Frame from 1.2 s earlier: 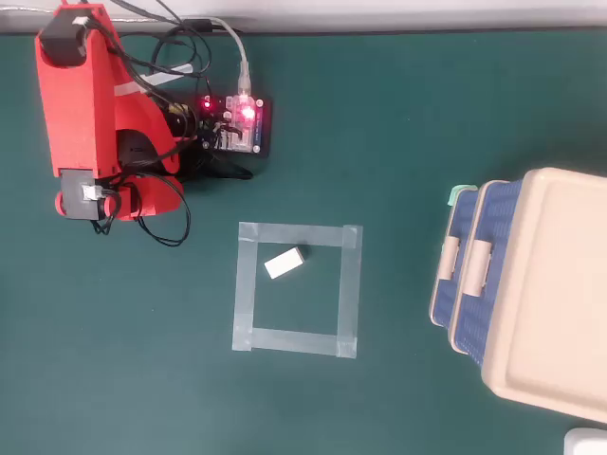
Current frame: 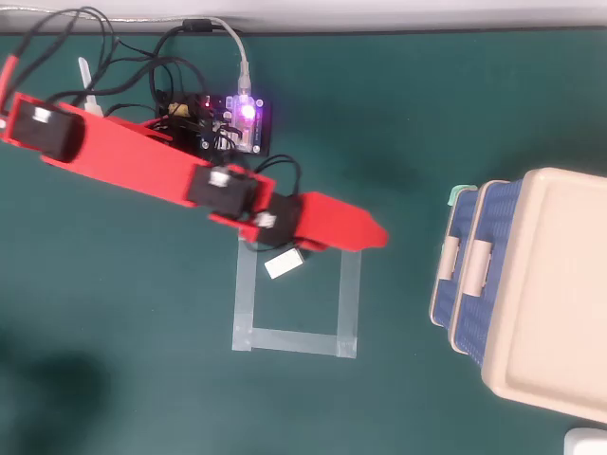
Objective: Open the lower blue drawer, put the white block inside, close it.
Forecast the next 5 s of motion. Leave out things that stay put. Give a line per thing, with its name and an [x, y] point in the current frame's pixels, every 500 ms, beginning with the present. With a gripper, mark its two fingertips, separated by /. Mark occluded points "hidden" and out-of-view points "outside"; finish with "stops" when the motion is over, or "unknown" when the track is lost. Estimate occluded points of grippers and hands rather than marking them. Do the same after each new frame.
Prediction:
white block: [284, 263] [284, 263] [284, 263] [284, 263] [284, 263] [284, 263] hidden hidden [345, 262] [394, 269] [400, 277]
blue drawer with beige handle: [506, 269] [506, 269] [489, 266] [457, 259] [414, 250] [414, 250] [414, 250] [414, 250] [414, 250] [414, 250] [424, 253]
gripper: [352, 241]/[375, 238] [430, 255]/[440, 251] [456, 254]/[464, 252] [374, 237]/[377, 239] [326, 234]/[335, 245] [261, 235]/[278, 257] [274, 242]/[290, 264] [290, 261]/[297, 270] [296, 235]/[304, 242] [414, 256]/[426, 266] [281, 220]/[313, 226]

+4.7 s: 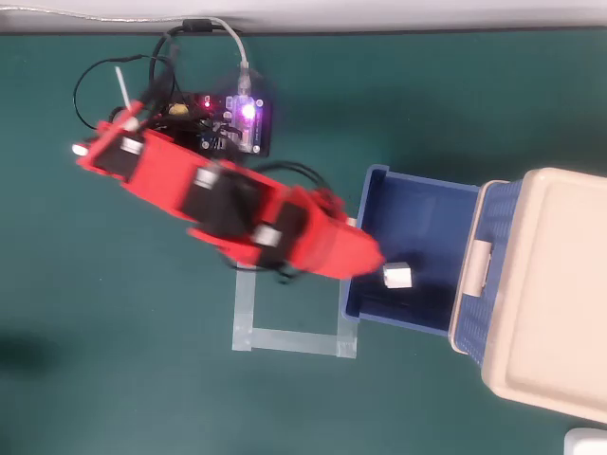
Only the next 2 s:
blue drawer with beige handle: [414, 250] [430, 254] [457, 260] [487, 266] [506, 269]
gripper: [357, 229]/[378, 247] [294, 245]/[324, 241] [425, 271]/[457, 266] [165, 291]/[199, 290] [151, 196]/[178, 192]

